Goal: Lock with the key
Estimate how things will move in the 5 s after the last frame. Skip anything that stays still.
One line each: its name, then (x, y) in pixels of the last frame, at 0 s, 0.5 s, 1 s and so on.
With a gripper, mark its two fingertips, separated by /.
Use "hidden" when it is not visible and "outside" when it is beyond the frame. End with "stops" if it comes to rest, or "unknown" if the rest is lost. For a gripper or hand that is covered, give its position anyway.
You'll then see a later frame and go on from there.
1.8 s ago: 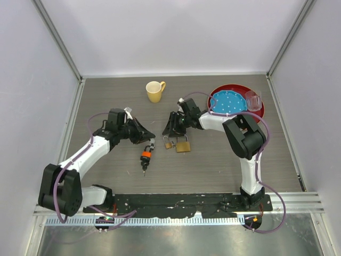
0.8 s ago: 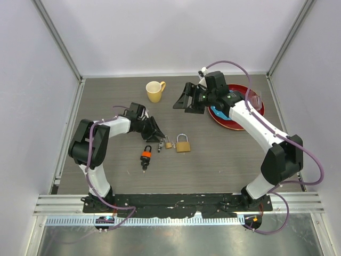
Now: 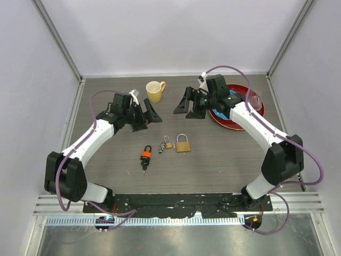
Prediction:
orange and black padlock: (146, 154) (146, 154) (146, 154) (146, 153) (146, 147) (152, 126) (156, 125) (158, 125) (158, 123) (158, 120) (159, 117)
black-headed keys on ring: (144, 167) (144, 167) (144, 167) (144, 167) (144, 161) (148, 144) (151, 142) (152, 141) (152, 139) (154, 136) (157, 133)
robot's left gripper: (147, 127)/(161, 120) (134, 149)/(152, 145) (138, 155)/(154, 153) (143, 157)/(152, 156) (141, 149)/(150, 149) (148, 131)/(156, 132) (153, 128)/(161, 128) (154, 128)/(162, 128) (154, 127)/(162, 127) (151, 116)/(165, 117) (155, 118)/(165, 118)
robot's right gripper: (175, 112)/(186, 117) (174, 114)/(185, 118) (174, 114)/(185, 118) (174, 115)/(185, 119) (172, 113)/(183, 117) (167, 107)/(176, 112) (160, 110)/(166, 114) (157, 115)/(161, 118) (158, 117)/(158, 117) (160, 112)/(160, 113) (161, 109)/(162, 110)

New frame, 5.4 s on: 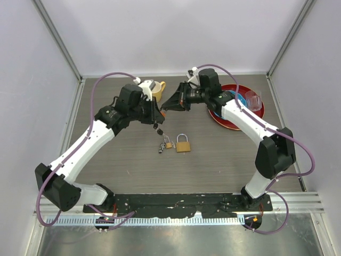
orange and black padlock: (160, 115) (163, 109) (167, 108) (170, 112) (170, 112) (172, 108) (178, 99) (183, 91) (183, 91) (182, 95) (183, 95)
black-headed keys on ring: (159, 130) (156, 125) (159, 125) (159, 129) (160, 128) (160, 117) (165, 108) (169, 103) (170, 104) stops
robot's left gripper: (161, 118)/(163, 118) (162, 113)/(165, 113) (167, 114)/(169, 114) (170, 117)/(172, 117) (171, 116)/(172, 116) (172, 107)/(177, 105) (174, 96)/(179, 94) (179, 95)/(183, 94) (182, 95)/(185, 94) (180, 91)/(183, 90) (180, 95)/(183, 94)
robot's right gripper: (163, 107)/(163, 107) (168, 96)/(173, 103) (174, 95)/(176, 100) (175, 100)/(176, 102) (169, 104)/(169, 104) (175, 100)/(175, 101) (184, 87)/(185, 88) (186, 84)/(186, 84) (186, 84)/(186, 85) (185, 87)/(185, 87) (185, 87)/(185, 87)

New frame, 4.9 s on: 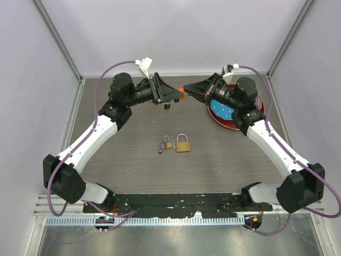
orange and black padlock: (183, 94) (183, 97) (173, 94) (171, 102) (171, 103) (170, 103) (169, 100) stops
black-headed keys on ring: (167, 105) (168, 107) (158, 105) (155, 111) (154, 111) (153, 111) (151, 109) (150, 110) (152, 114) stops
robot's left gripper: (180, 95)/(183, 94) (180, 95)/(182, 94) (170, 93)/(171, 92) (168, 101)/(169, 100) (168, 103)/(168, 101) (168, 102)/(168, 100) stops
robot's right gripper: (185, 86)/(185, 87) (185, 88)/(185, 89) (188, 90)/(191, 97) (182, 94)/(183, 97) (180, 98)/(180, 99) (179, 98)/(180, 98) (177, 95)/(177, 95) (175, 95)/(175, 95) (173, 91)/(174, 91) (173, 91)/(174, 91) (173, 89)/(174, 89)

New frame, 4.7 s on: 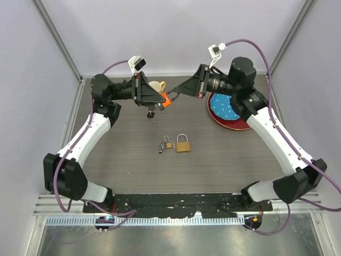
orange and black padlock: (168, 100) (168, 101) (168, 102) (169, 101) (169, 100) (169, 98) (168, 95) (164, 95) (160, 89) (158, 85) (160, 85)
black-headed keys on ring: (151, 113) (153, 114) (153, 115) (155, 115) (158, 115) (159, 113) (157, 111) (157, 111) (156, 107) (155, 104) (155, 104)
robot's left gripper: (167, 101)/(166, 100) (168, 102)/(167, 101) (168, 104)/(168, 103) (170, 103)/(170, 101) (171, 102)/(171, 100) (171, 99)/(172, 97) (170, 96)/(171, 94) (165, 96)/(166, 94) (158, 89)/(159, 87) (159, 87)/(161, 85) (161, 87)/(162, 85)
robot's right gripper: (173, 90)/(174, 90) (172, 90)/(172, 90) (172, 94)/(172, 94) (172, 93)/(172, 93) (168, 90)/(169, 89) (168, 88)/(169, 88) (165, 86)/(166, 86) (161, 83)/(162, 84) (161, 85)/(166, 89) (161, 83)/(165, 88) (160, 76)/(163, 80)

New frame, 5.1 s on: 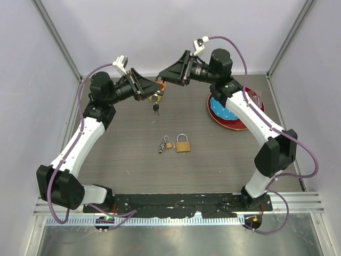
orange and black padlock: (160, 85) (160, 84) (159, 84) (158, 84) (158, 85) (158, 86) (158, 87) (158, 87) (159, 87) (164, 91) (166, 109)
black-headed keys on ring: (156, 105) (156, 102) (155, 102) (155, 103) (155, 104) (156, 106) (157, 107) (157, 109) (156, 112) (158, 121) (154, 133)
robot's left gripper: (161, 87)/(162, 85) (162, 85)/(163, 83) (156, 83)/(159, 78) (144, 97)/(149, 90) (156, 99)/(160, 95) (160, 102)/(163, 100) (161, 105)/(161, 105) (160, 106)/(161, 105) (159, 112)/(160, 111) (160, 116)/(160, 115) (158, 127)/(159, 126)
robot's right gripper: (159, 74)/(161, 77) (156, 76)/(156, 76) (155, 75)/(155, 75) (155, 75)/(155, 75) (155, 78)/(155, 78) (155, 79)/(156, 79) (156, 79)/(156, 80) (156, 78)/(157, 79) (157, 77)/(157, 77) (161, 71)/(162, 72) (168, 104)/(168, 104)

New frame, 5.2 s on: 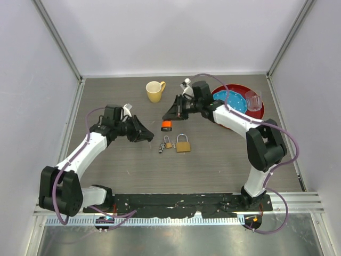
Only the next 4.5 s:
orange and black padlock: (166, 124) (154, 138) (152, 141) (154, 142) stops
black-headed keys on ring: (150, 140) (141, 144) (140, 144) (141, 144) (140, 145) (139, 144) (142, 145) stops
robot's left gripper: (151, 136)/(152, 135) (139, 141)/(140, 139) (140, 141)/(141, 139) (141, 141)/(142, 140) (140, 143)/(141, 141) (140, 142)/(141, 141) (142, 142)/(144, 141) (137, 144)/(152, 138) (139, 126)/(152, 118) (135, 122)/(147, 113)
robot's right gripper: (164, 119)/(164, 119) (150, 137)/(150, 137) (149, 135)/(149, 136) (149, 138)/(153, 139) (151, 131)/(160, 132) (164, 104)/(175, 107) (172, 113)/(183, 117) (173, 113)/(184, 117) (171, 109)/(183, 113) (171, 110)/(182, 115)

